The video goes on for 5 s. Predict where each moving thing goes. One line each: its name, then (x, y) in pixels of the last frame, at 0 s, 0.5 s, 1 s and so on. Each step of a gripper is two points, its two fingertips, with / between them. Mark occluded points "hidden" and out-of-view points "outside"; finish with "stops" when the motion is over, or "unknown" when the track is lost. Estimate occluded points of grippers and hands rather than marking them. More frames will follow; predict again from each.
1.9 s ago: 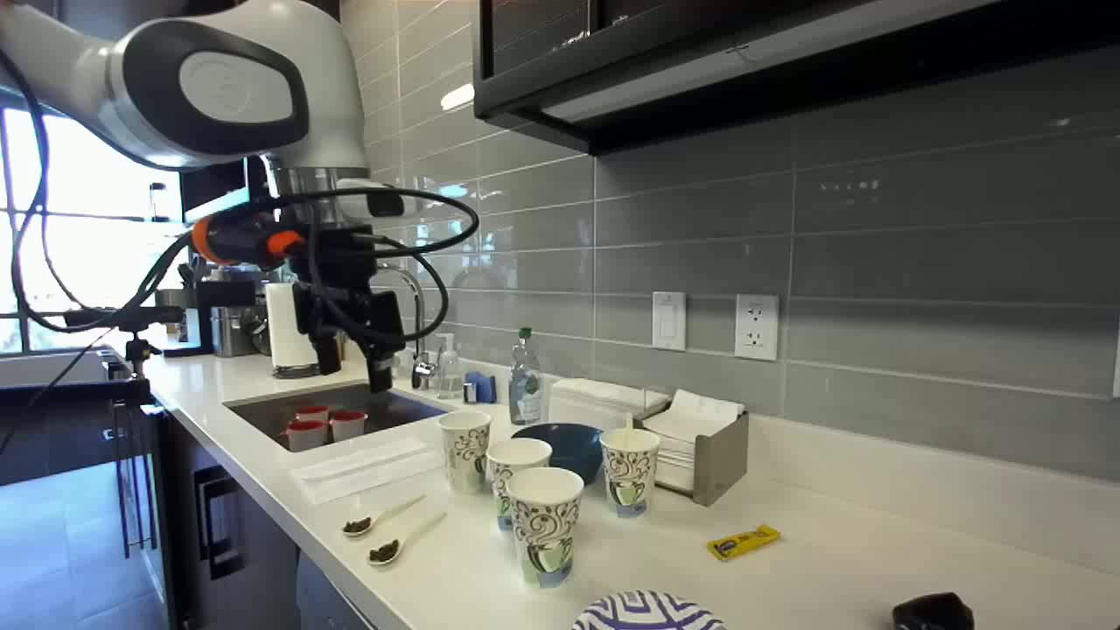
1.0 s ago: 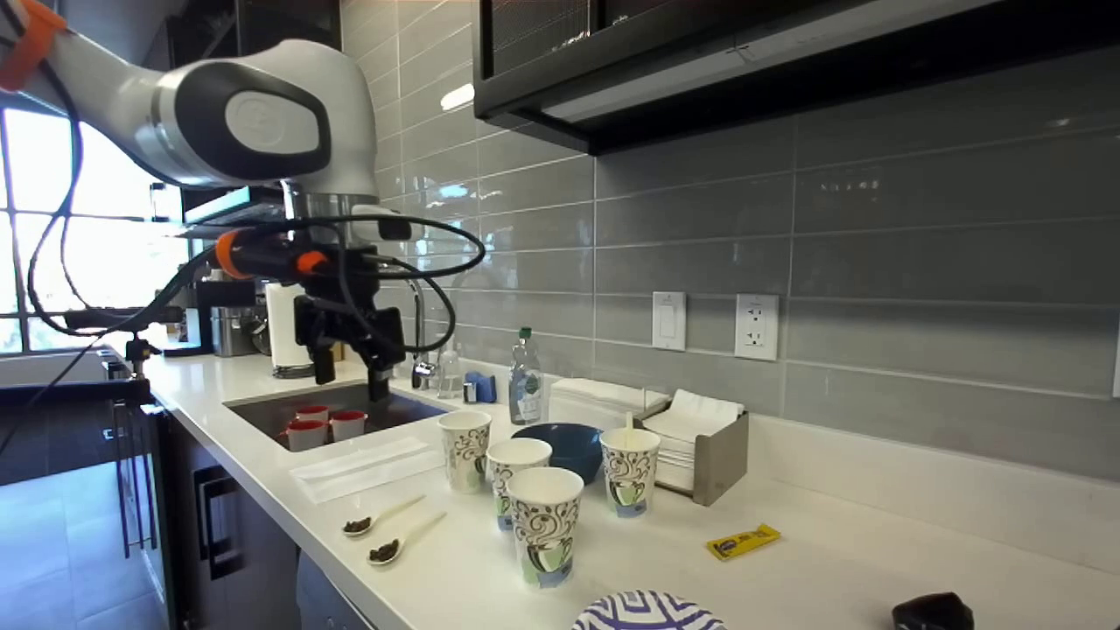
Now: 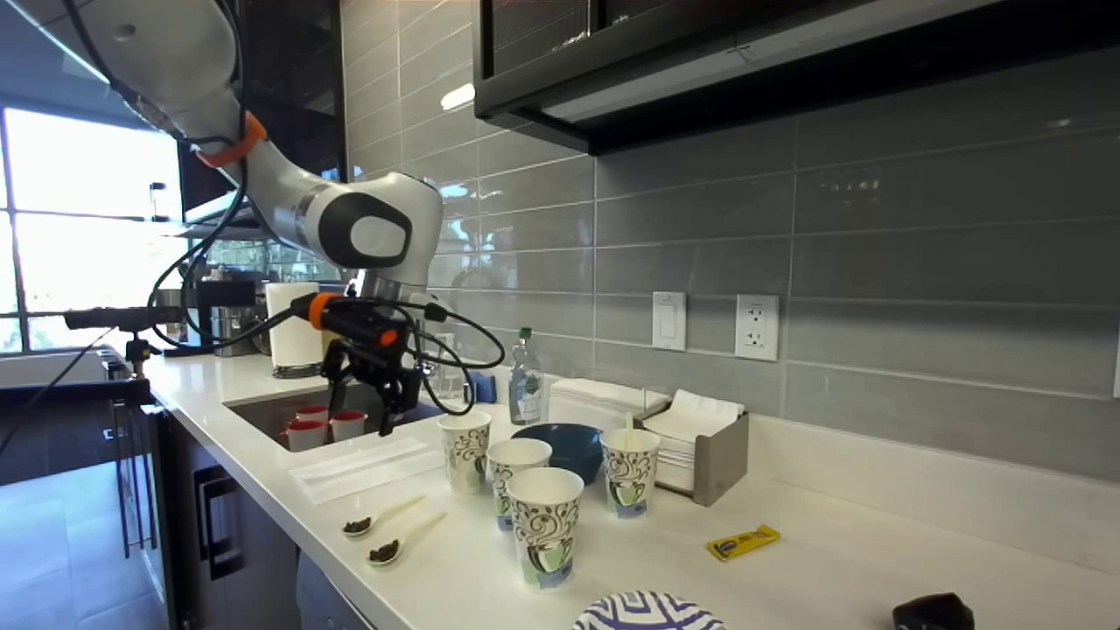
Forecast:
white plastic spoon: (378, 518) (378, 518) (378, 518) (378, 518) (378, 518) (378, 518) (378, 518) (378, 518) (380, 516) (380, 513) (371, 490)
gripper: (384, 433)/(338, 412) (379, 443)/(335, 422) (371, 478)/(330, 457) (384, 495)/(344, 474) (387, 494)/(346, 475) (402, 496)/(358, 482) (416, 502)/(372, 490) (410, 505)/(388, 499) (403, 503)/(397, 501) (404, 502)/(398, 500) (398, 481)/(392, 479)

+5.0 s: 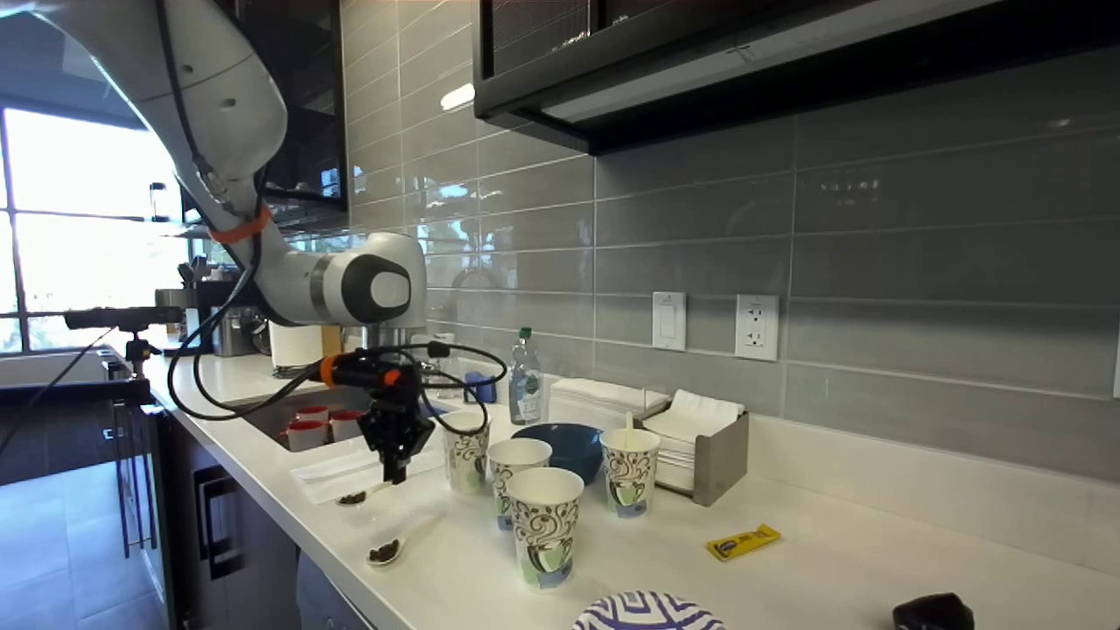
white plastic spoon: (371, 490) (363, 447) (367, 429) (384, 408) (409, 386) (435, 375) (447, 373) (456, 375) (466, 385) (472, 394) (473, 394)
gripper: (398, 481)/(392, 479) (392, 437)/(386, 436) (396, 421)/(390, 421) (405, 411)/(399, 410) (433, 375)/(427, 375) (456, 368)/(449, 369) (462, 367)/(456, 367) (471, 363)/(465, 364) (482, 370)/(476, 371) stops

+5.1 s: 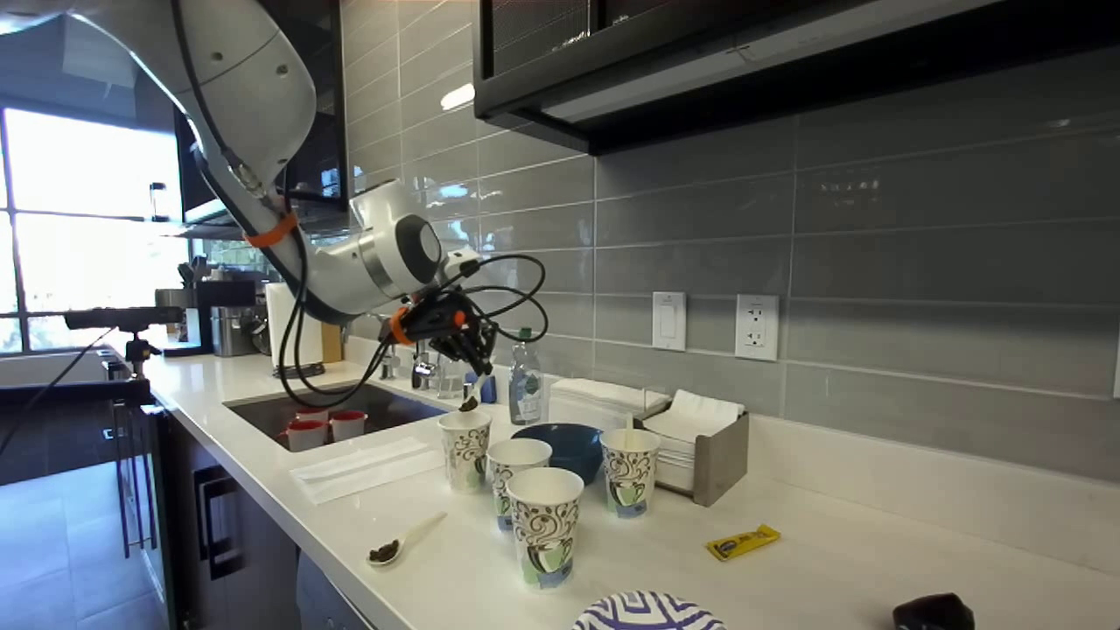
gripper: (487, 372)/(481, 372) (487, 366)/(482, 367) (486, 362)/(481, 364) (487, 356)/(481, 357) (487, 353)/(482, 354) (486, 348)/(481, 349) (485, 346)/(481, 347) (480, 341)/(475, 342) (480, 339)/(475, 340) (478, 338)/(473, 339) (463, 361)/(457, 362)

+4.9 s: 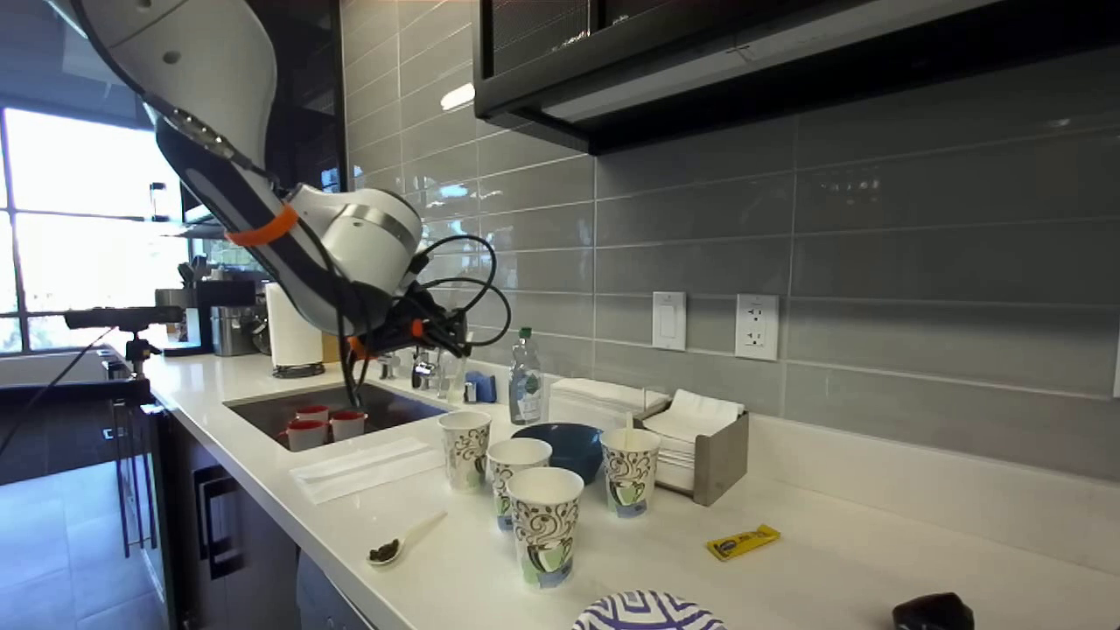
white plastic spoon: (457, 387) (441, 399) (437, 319) (405, 341) (374, 391) (358, 437) (350, 465) (354, 478) (366, 495) stops
gripper: (465, 352)/(460, 354) (456, 367)/(450, 369) (452, 296)/(447, 299) (422, 320)/(416, 321) (393, 376)/(387, 377) (378, 419)/(371, 419) (373, 447)/(367, 447) (376, 453)/(369, 453) (383, 455)/(374, 455) (396, 453)/(362, 452) (398, 449)/(349, 449)

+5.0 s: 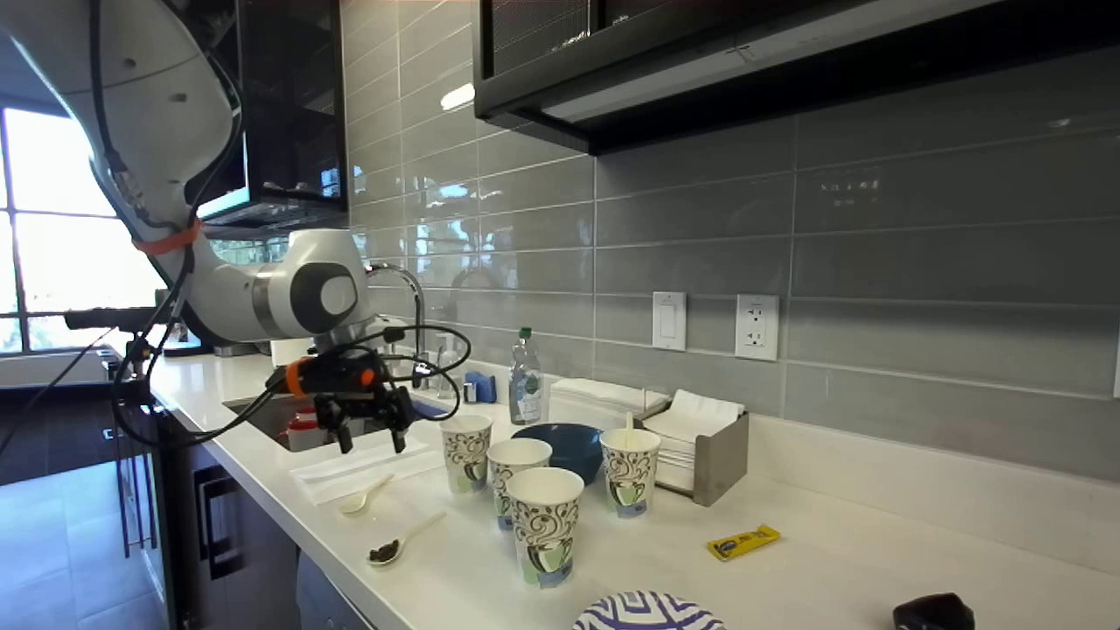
white plastic spoon: (403, 541) (403, 541) (403, 541) (403, 541) (403, 541) (403, 541) (403, 541) (404, 541) (407, 542) (411, 531) (404, 495)
gripper: (398, 449)/(349, 449) (402, 479)/(352, 477) (416, 491)/(366, 488) (430, 505)/(378, 501) (429, 511)/(388, 508) (438, 513)/(393, 510) (441, 523)/(403, 519) (430, 527)/(416, 526) (430, 527)/(418, 526) (430, 517)/(423, 516) (425, 483)/(418, 483)

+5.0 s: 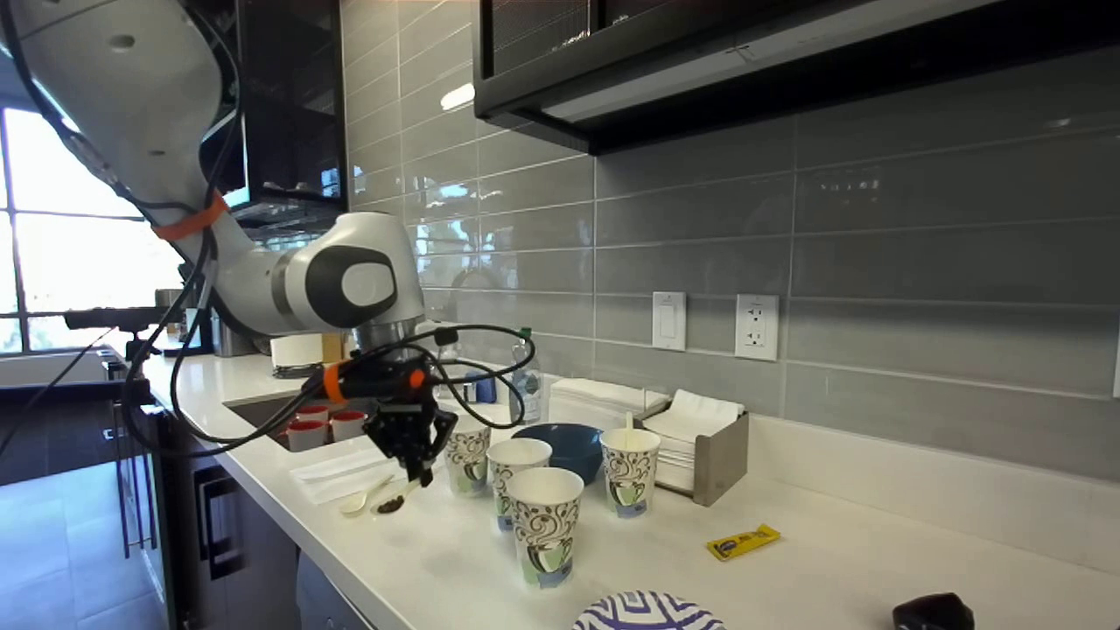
white plastic spoon: (404, 495) (401, 464) (414, 439) (448, 406) (477, 392) (495, 399) (513, 406) (525, 412) (522, 420) stops
gripper: (425, 483)/(418, 483) (423, 451)/(415, 451) (432, 439)/(425, 440) (471, 388)/(464, 389) (498, 376)/(491, 377) (514, 381)/(507, 383) (531, 386)/(524, 387) stops

